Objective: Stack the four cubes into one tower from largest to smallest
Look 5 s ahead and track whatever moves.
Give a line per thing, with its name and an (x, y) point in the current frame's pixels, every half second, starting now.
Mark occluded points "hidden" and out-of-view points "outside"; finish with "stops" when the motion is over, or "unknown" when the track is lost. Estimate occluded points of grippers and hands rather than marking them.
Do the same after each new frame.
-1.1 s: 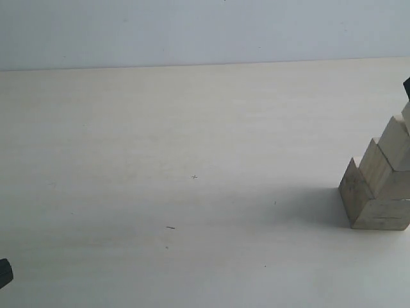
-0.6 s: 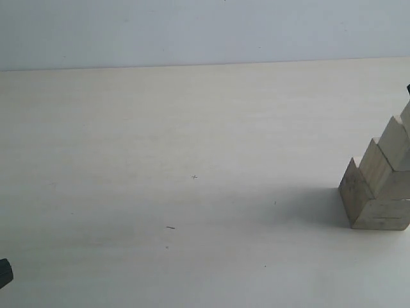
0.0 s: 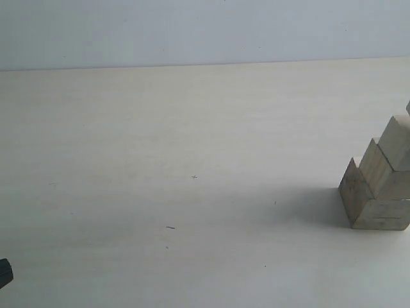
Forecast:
smallest wooden cube: (409, 108) (407, 113) (406, 115) stops

